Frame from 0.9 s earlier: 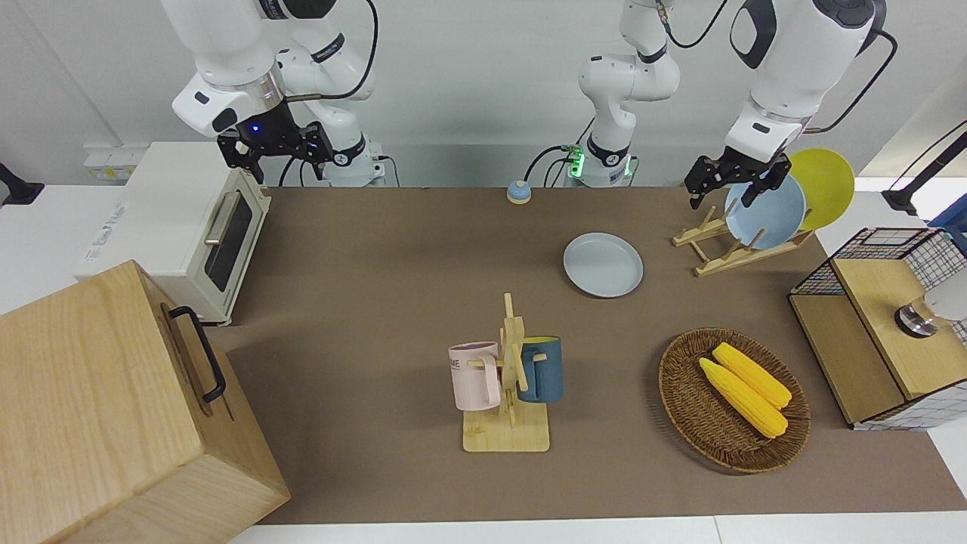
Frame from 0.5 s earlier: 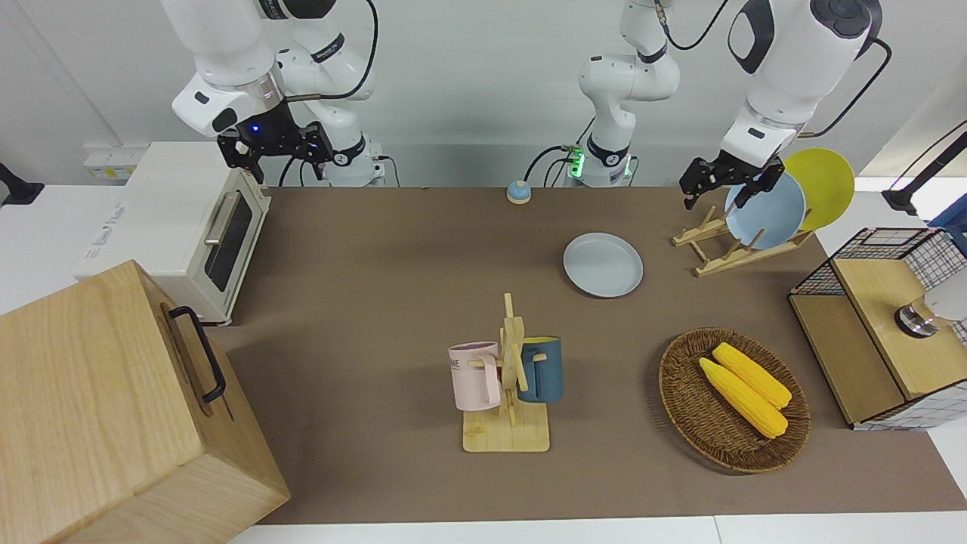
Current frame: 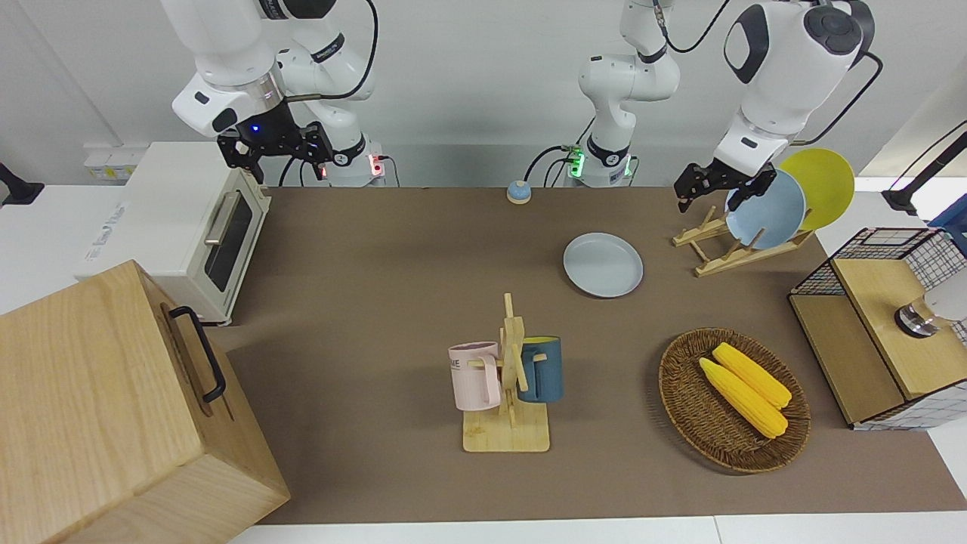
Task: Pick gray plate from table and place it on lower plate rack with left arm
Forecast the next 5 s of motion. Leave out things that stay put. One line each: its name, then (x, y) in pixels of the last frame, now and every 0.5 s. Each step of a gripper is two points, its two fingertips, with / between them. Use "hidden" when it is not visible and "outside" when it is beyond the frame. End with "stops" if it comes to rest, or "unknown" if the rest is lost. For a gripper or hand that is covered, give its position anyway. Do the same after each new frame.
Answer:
gray plate: (603, 264) (603, 264) (603, 264) (603, 264) (603, 264) (602, 265) (601, 266) (603, 264) (611, 246) (632, 224) (676, 211)
right gripper: (681, 212)/(731, 210) (660, 233)/(704, 230) (644, 243)/(683, 239) (629, 252)/(663, 248) (626, 259)/(648, 255) (629, 260)/(637, 260) (632, 260)/(635, 261) (636, 253)/(639, 254) (647, 232)/(650, 234) (668, 209)/(671, 211) (700, 192)/(703, 193)

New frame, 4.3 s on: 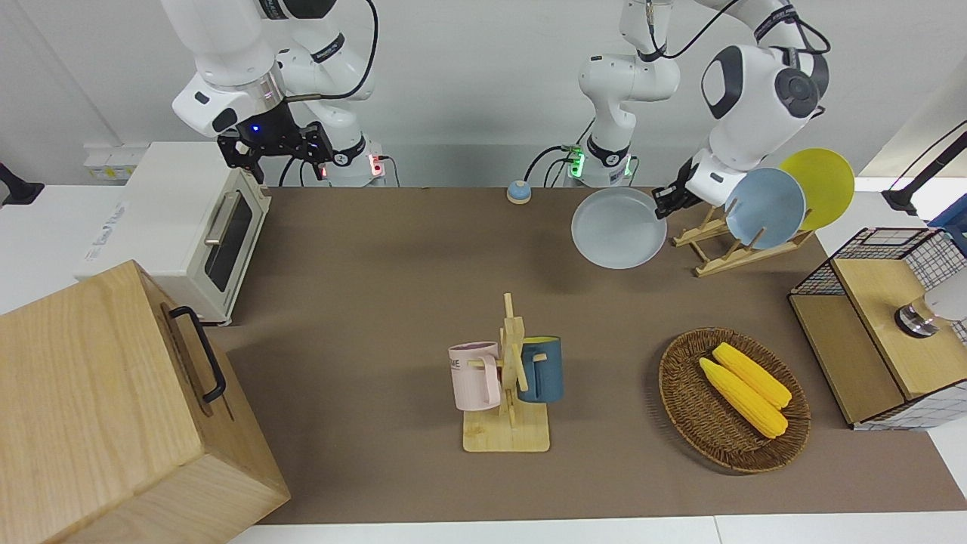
gray plate: (618, 228) (661, 215) (705, 202) (744, 191) (737, 206) (731, 220) (726, 226) stops
right gripper: (657, 215)/(660, 218) (689, 198)/(693, 199) (721, 181)/(725, 180) (750, 166)/(755, 164) (742, 182)/(747, 180) (734, 197)/(739, 196) (728, 204)/(734, 202) (724, 206)/(730, 204) (719, 209)/(727, 206) (713, 210)/(732, 202) (707, 211)/(738, 199)

